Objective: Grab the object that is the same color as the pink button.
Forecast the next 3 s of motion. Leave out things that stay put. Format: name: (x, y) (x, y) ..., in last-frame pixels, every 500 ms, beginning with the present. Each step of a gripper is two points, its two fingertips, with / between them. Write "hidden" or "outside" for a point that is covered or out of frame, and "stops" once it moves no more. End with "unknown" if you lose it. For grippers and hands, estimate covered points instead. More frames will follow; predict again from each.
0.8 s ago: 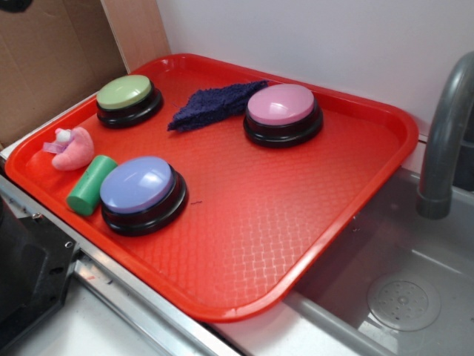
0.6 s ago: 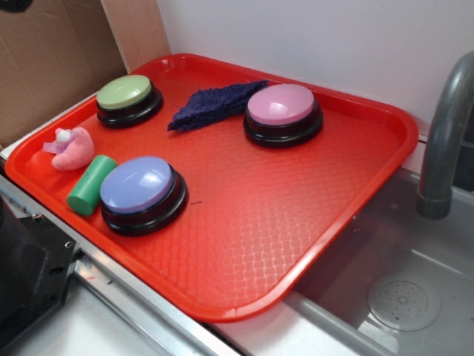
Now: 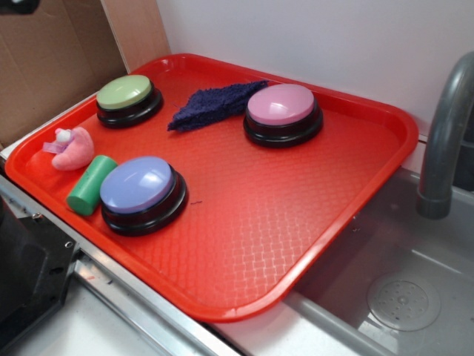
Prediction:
pink plush toy: (72, 149) (72, 149) (72, 149) (67, 152) (69, 151) (71, 121) (73, 102)
robot's right gripper: outside/(29, 16) (5, 53)/(62, 38) (24, 110)/(80, 94) (45, 153)/(97, 137) (55, 165)/(100, 150) (61, 155)/(93, 146) (104, 84)/(135, 81)

